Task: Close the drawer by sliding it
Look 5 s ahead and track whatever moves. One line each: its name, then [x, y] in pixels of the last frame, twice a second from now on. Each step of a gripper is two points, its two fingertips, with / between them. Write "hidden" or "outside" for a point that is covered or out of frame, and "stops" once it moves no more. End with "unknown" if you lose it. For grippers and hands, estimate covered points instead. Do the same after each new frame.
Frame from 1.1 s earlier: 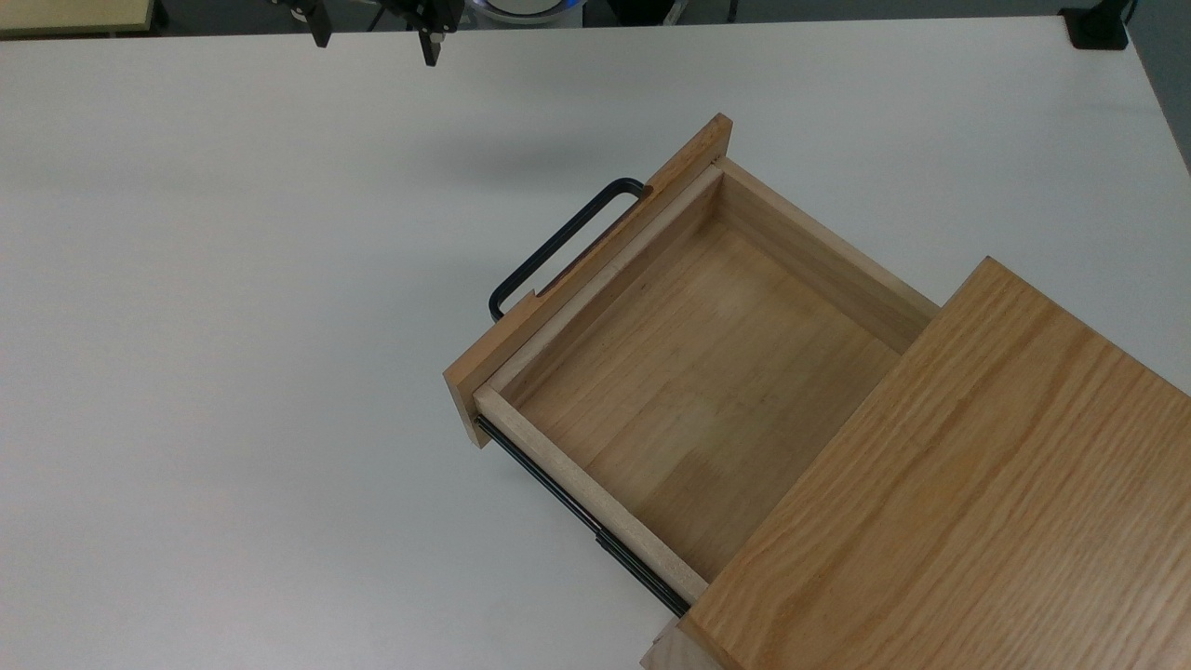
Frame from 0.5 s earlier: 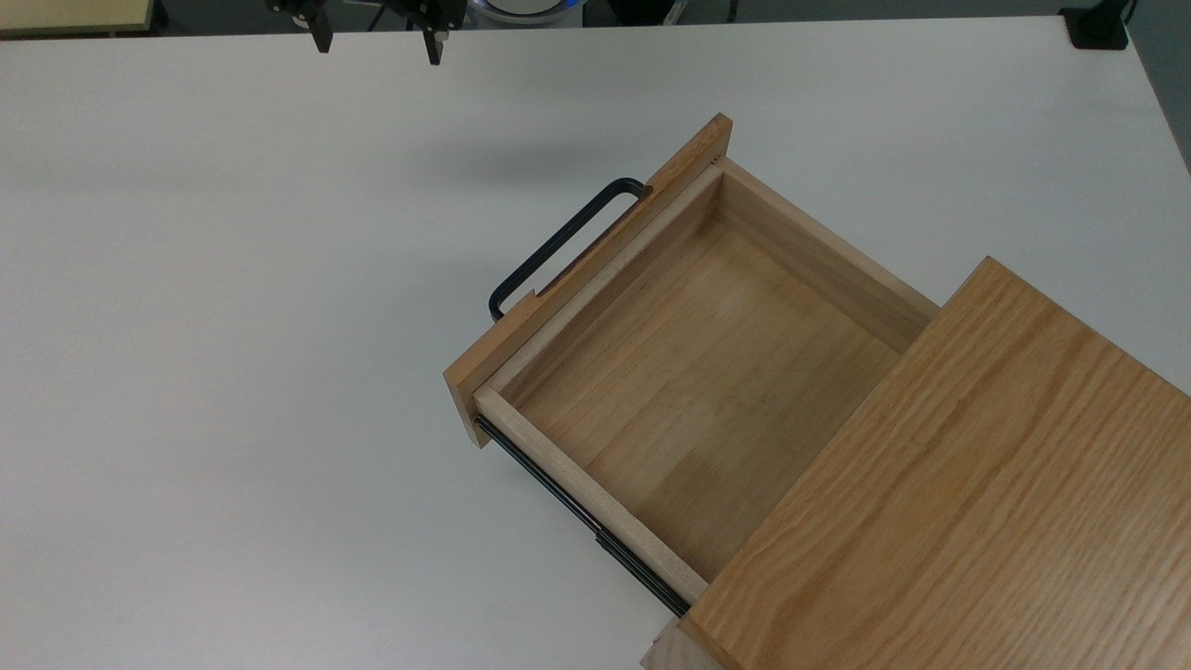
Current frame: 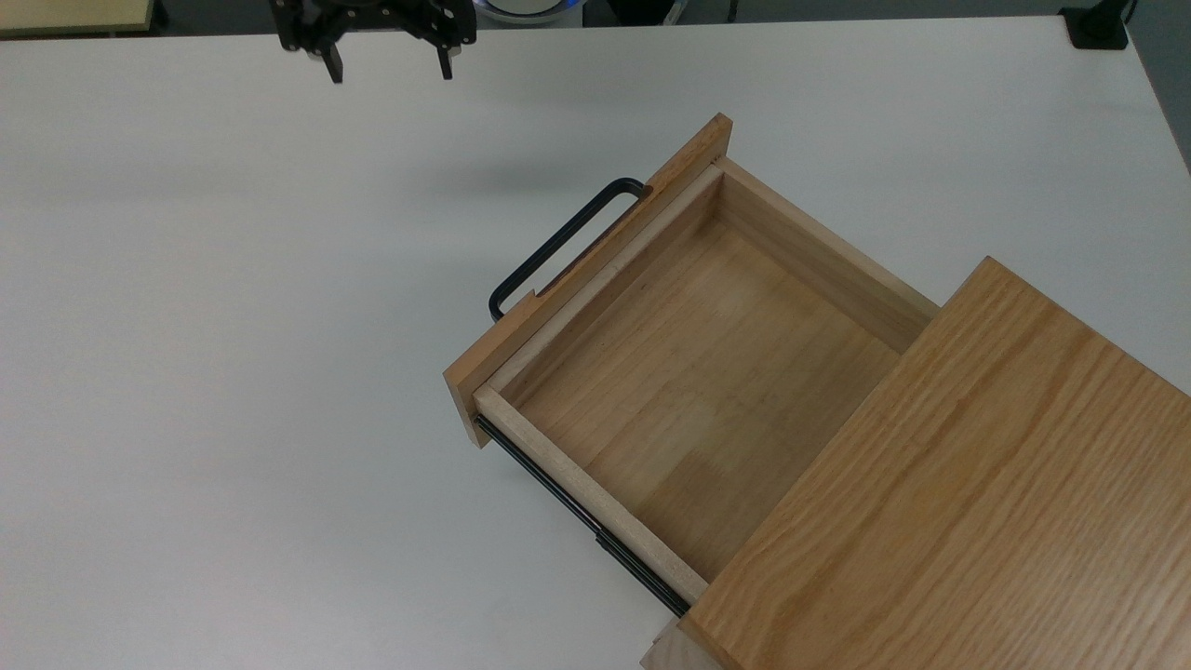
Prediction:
wooden drawer with black handle: [709, 376] [709, 376] [709, 376] [716, 382] [760, 415] [844, 482] [922, 544] [948, 565] [956, 571] stops
gripper: [346, 80]/[446, 77] [393, 112]/[441, 90] [460, 180]/[462, 179] [524, 241]/[524, 241] [573, 300]/[573, 300] [666, 344]/[666, 343] [747, 418]/[748, 417] [785, 440]/[787, 440] [761, 427]/[778, 421] [557, 240]/[610, 224] [454, 89]/[554, 78]

